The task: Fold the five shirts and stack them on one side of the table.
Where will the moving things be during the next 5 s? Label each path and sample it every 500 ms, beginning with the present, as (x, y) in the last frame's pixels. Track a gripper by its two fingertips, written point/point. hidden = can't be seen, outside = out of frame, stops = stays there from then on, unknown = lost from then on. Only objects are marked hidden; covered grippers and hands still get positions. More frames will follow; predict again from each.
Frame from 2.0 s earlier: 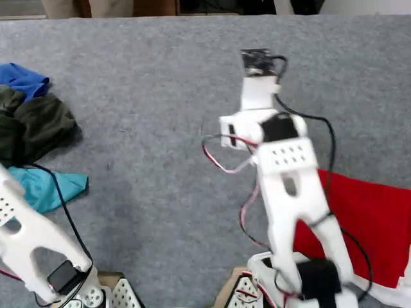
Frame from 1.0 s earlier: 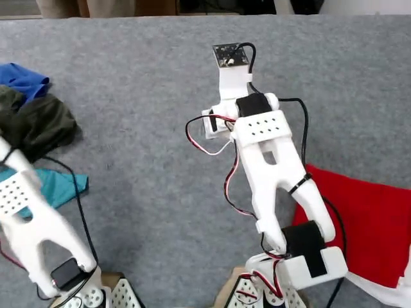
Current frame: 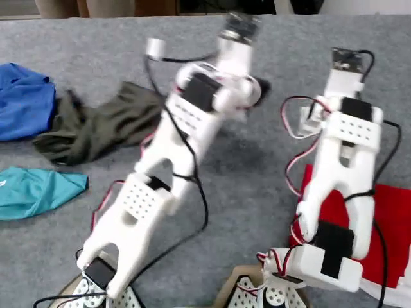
olive green printed T-shirt: (140, 122) (144, 126) (148, 131) (151, 133) (151, 133) (163, 144) (177, 156) (186, 164) (186, 163) (187, 163) (189, 158)
left gripper: (241, 105)/(247, 108) (154, 119)/(164, 119) (66, 134)/(81, 130) (15, 154)/(33, 147) (21, 182)/(39, 173) (28, 183)/(46, 174) (35, 178)/(53, 169) (40, 177)/(59, 167) (40, 182)/(60, 173) (32, 189)/(51, 180) (32, 193)/(51, 183)
right gripper: (324, 131)/(307, 127) (266, 125)/(249, 126) (208, 120)/(192, 125) (171, 119)/(157, 125) (164, 123)/(157, 127) (180, 139)/(174, 142) (202, 158)/(195, 162) (212, 156)/(202, 161) (200, 130)/(183, 139) (166, 135)/(152, 142) (142, 130)/(131, 136)

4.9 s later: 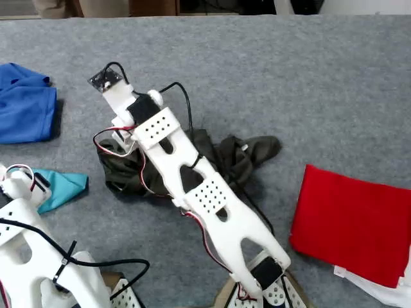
olive green printed T-shirt: (187, 162) (196, 141) (204, 119) (204, 96) (231, 84) (216, 137) stops
left gripper: (26, 195)/(44, 185) (58, 183)/(78, 173) (91, 171)/(111, 161) (128, 164)/(151, 153) (140, 164)/(162, 156) (124, 159)/(146, 150) (82, 156)/(103, 145) (73, 167)/(94, 155) (64, 178)/(85, 166) stops
right gripper: (138, 139)/(127, 145) (156, 96)/(147, 101) (174, 54)/(166, 57) (203, 10)/(195, 12) outside outside (224, 16)/(203, 22) (231, 77)/(211, 82) (238, 139)/(219, 142) (214, 144)/(200, 146) (214, 140)/(202, 142)

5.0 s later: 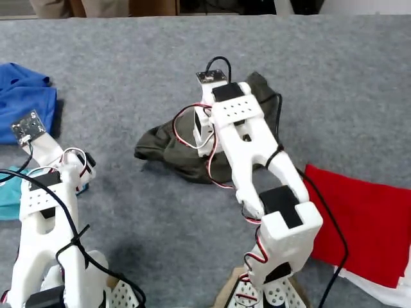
olive green printed T-shirt: (215, 137) (215, 137) (214, 136) (213, 133) (204, 103) (209, 88) (220, 88) (195, 75) (148, 58) (141, 63) (152, 97)
left gripper: (66, 179)/(87, 167) (66, 179)/(87, 167) (66, 179)/(87, 167) (66, 179)/(87, 167) (92, 172)/(114, 164) (148, 146)/(173, 134) (187, 141)/(207, 133) (149, 98)/(155, 95) (85, 55)/(92, 52) (59, 57)/(67, 55) (66, 96)/(75, 95)
right gripper: (214, 140)/(202, 142) (211, 138)/(202, 141) (202, 141)/(196, 142) (200, 103)/(193, 105) (172, 12)/(165, 15) outside outside outside outside outside (272, 9)/(264, 12)

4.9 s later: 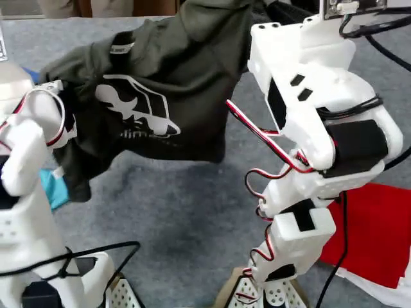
olive green printed T-shirt: (151, 96) (156, 98) (162, 101) (167, 103) (167, 103) (167, 103) (167, 103) (172, 92) (163, 96) (162, 114) (164, 127)
left gripper: (57, 95)/(66, 94) (99, 102)/(112, 103) (141, 110)/(158, 112) (183, 117)/(204, 121) (198, 145)/(218, 149) (206, 157)/(217, 160) (207, 157)/(213, 159) (190, 113)/(197, 115) (126, 78)/(133, 79) (91, 108)/(98, 109) (73, 141)/(81, 142)
right gripper: (271, 5)/(263, 9) (275, 22)/(268, 24) (280, 39)/(273, 39) (284, 56)/(277, 55) (292, 63)/(286, 61) (295, 66)/(289, 64) (296, 67)/(289, 64) (296, 49)/(289, 46) (288, 43)/(282, 42) (274, 76)/(266, 77) (266, 107)/(254, 112)

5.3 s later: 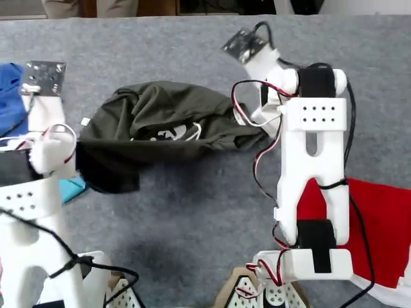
olive green printed T-shirt: (164, 130) (155, 139) (157, 141) (157, 141) (157, 141) (157, 141) (156, 140) (157, 134) (170, 129) (205, 163) (221, 198)
left gripper: (70, 149)/(77, 150) (48, 161)/(55, 160) (48, 168)/(55, 166) (49, 169)/(56, 168) (47, 171)/(54, 169) (48, 172)/(55, 170) (50, 173)/(57, 172) (49, 154)/(56, 153) (38, 118)/(44, 118) (0, 131)/(3, 134) (0, 175)/(3, 178)
right gripper: (267, 116)/(250, 123) (259, 157)/(252, 175) (239, 184)/(238, 204) (202, 187)/(205, 205) (184, 183)/(191, 197) (179, 183)/(184, 191) (196, 165)/(199, 170) (231, 119)/(231, 125) (286, 71)/(281, 77) (410, 43)/(406, 49) outside

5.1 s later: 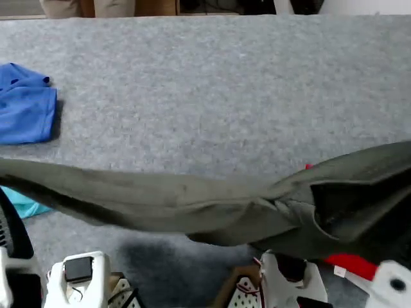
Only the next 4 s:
olive green printed T-shirt: (225, 204) (212, 186) (198, 155) (185, 124) (179, 116) (183, 142) (185, 148) (186, 151) (186, 153)
left gripper: (0, 184)/(3, 188) (0, 157)/(4, 160) (22, 110)/(28, 113) (45, 63)/(51, 65) (64, 54)/(71, 55) (76, 101)/(84, 101) (79, 144)/(86, 143) (84, 178)/(91, 177) (83, 189)/(93, 189)
right gripper: outside (410, 69)/(406, 76) outside outside outside (275, 78)/(269, 82) (274, 109)/(268, 113) (276, 161)/(270, 165) (278, 185)/(271, 190)

